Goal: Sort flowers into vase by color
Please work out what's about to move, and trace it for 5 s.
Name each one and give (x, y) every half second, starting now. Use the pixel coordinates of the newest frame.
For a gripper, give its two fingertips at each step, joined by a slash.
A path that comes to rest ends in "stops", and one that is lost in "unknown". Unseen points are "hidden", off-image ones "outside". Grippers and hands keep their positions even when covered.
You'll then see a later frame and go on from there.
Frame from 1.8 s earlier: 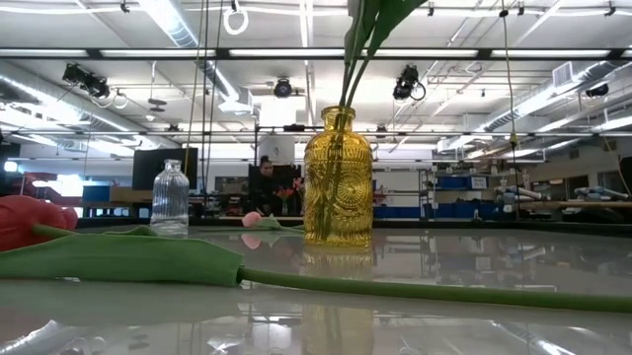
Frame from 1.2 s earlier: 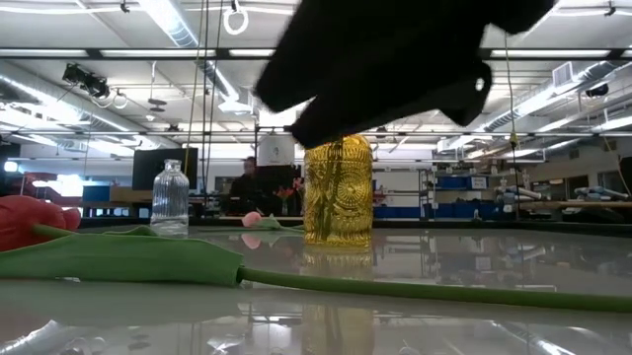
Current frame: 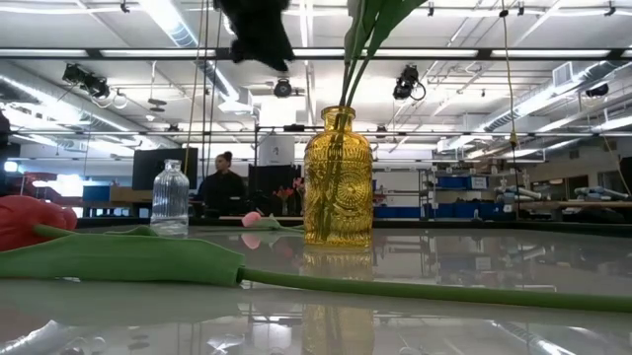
pale pink tulip: (276, 225) (276, 225) (276, 225) (277, 222) (284, 170) (282, 129) (286, 175) (290, 220) (291, 229) stops
tulip with dark green stem: (288, 227) (288, 227) (288, 226) (286, 222) (284, 165) (315, 80) (327, 54) (339, 27) (346, 19) (351, 17) (353, 15)
robot's left gripper: (288, 75)/(294, 65) (304, 183)/(313, 180) (301, 227)/(309, 226) (299, 230)/(300, 230) (319, 143)/(319, 143) (337, 53)/(337, 52) outside outside outside outside outside
robot's right gripper: outside outside outside outside outside outside/(412, 13) outside outside outside outside outside

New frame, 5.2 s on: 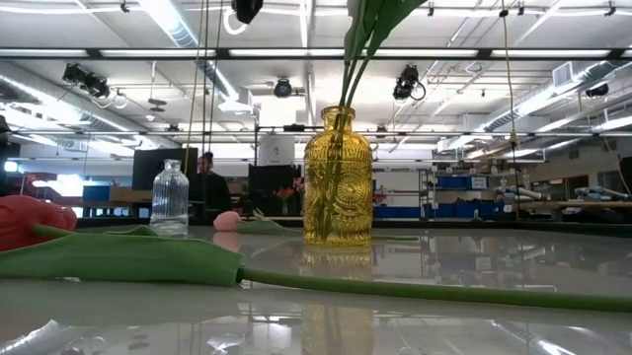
tulip with dark green stem: (353, 15) (345, 17) (337, 20) (340, 30) (335, 45) (339, 66) (348, 84) stops
robot's left gripper: outside outside (290, 2)/outside (289, 6)/outside (287, 10)/outside (256, 28)/(264, 12) (170, 35)/(187, 24) (116, 64)/(142, 56) (131, 65)/(149, 61) (220, 114)/(233, 112) (246, 134)/(258, 132)

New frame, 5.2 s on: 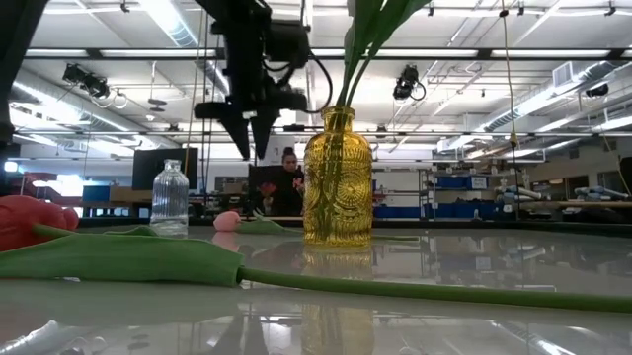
pale pink tulip: (291, 229) (291, 229) (291, 229) (288, 227) (288, 206) (258, 133) (239, 95) (242, 96) (221, 85) (202, 84) (189, 92)
robot's left gripper: (247, 160)/(260, 159) (272, 191)/(289, 189) (271, 225)/(290, 223) (275, 238)/(287, 237) (278, 222)/(279, 222) (257, 121)/(257, 121) (244, 90)/(244, 90) (252, 88)/(252, 88) (227, 87)/(227, 87) (198, 67)/(198, 67) (188, 73)/(188, 73)
robot's right gripper: outside outside/(416, 0) outside/(421, 6) outside/(422, 8) outside/(422, 8) outside outside outside/(389, 5) outside/(387, 4) outside/(379, 11) outside/(378, 9)

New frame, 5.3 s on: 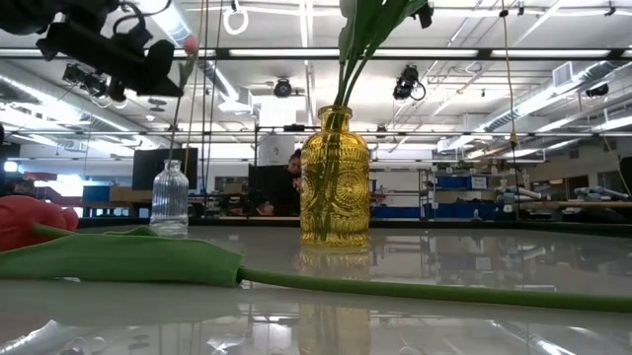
pale pink tulip: (181, 97) (179, 117) (178, 138) stops
robot's left gripper: (182, 93)/(183, 93) (170, 107)/(182, 98) (112, 97)/(134, 86) (122, 82)/(143, 70) (96, 85)/(122, 74) outside outside outside outside outside outside
robot's right gripper: outside/(378, 9) outside/(378, 10) outside/(380, 15) outside/(383, 24) (379, 6)/(387, 30) (380, 9)/(388, 33) (380, 7)/(388, 32) (380, 4)/(387, 30) outside/(385, 25) stops

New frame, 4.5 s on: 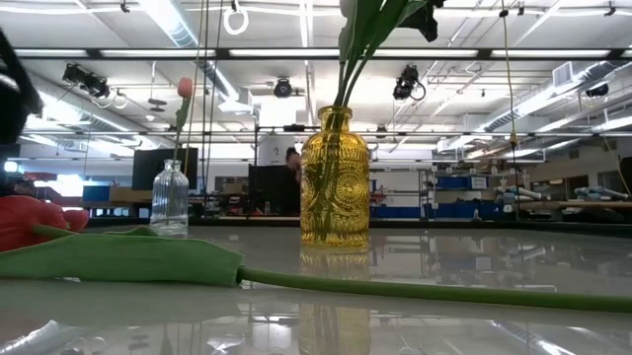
salmon pink tulip: (44, 223) (44, 223) (44, 225) (42, 205) (119, 89) (171, 61) (211, 55) (231, 67) (188, 63) (179, 99) (172, 129)
red tulip: (67, 223) (67, 223) (67, 223) (70, 223) (81, 223) stops
robot's left gripper: outside outside outside outside (85, 86)/(86, 86) (176, 66)/(177, 66) (215, 55)/(215, 55) (232, 72)/(233, 72) (189, 69)/(189, 69) (178, 85)/(178, 85) (164, 109)/(176, 104)
robot's right gripper: outside/(384, 24) outside/(384, 23) outside/(385, 24) outside/(384, 24) outside/(384, 23) outside/(384, 25) outside/(382, 23) (375, 2)/(383, 26) (377, 12)/(388, 34) stops

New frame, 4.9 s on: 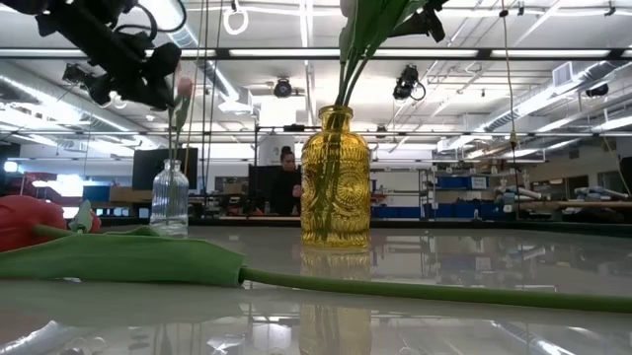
red tulip: (83, 223) (83, 223) (83, 223) (83, 223) (83, 223) (83, 223) (89, 225) (117, 194) (161, 111) (193, 63) (204, 67)
robot's left gripper: (168, 107)/(176, 104) (129, 113)/(152, 99) (121, 136)/(150, 128) (134, 156)/(165, 148) (96, 179)/(133, 174) (56, 219)/(97, 219) (73, 244)/(94, 243) (139, 201)/(141, 201) (206, 92)/(207, 91) (189, 67)/(190, 67) (213, 79)/(213, 79)
robot's right gripper: (377, 12)/(388, 35) (377, 10)/(387, 34) (379, 12)/(388, 36) (384, 19)/(392, 42) (387, 21)/(395, 45) (388, 21)/(395, 45) (390, 25)/(397, 47) (387, 21)/(393, 43) (386, 20)/(394, 43) (375, 1)/(380, 23) outside/(378, 17)

